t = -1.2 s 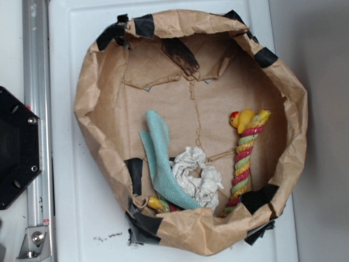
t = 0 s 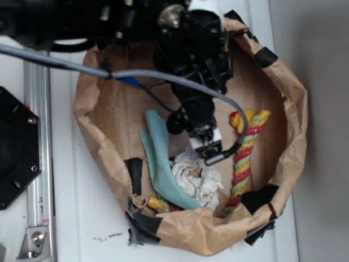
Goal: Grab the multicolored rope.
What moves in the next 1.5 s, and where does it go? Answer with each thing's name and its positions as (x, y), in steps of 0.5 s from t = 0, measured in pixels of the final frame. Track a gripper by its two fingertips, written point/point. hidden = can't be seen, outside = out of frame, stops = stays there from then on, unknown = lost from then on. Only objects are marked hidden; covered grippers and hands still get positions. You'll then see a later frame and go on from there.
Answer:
multicolored twisted rope: (240, 174) (240, 173) (230, 169) (212, 167)
black robot gripper: (187, 112)/(214, 105) (226, 150)/(252, 145) (228, 152)/(246, 151) (212, 146)/(227, 148)

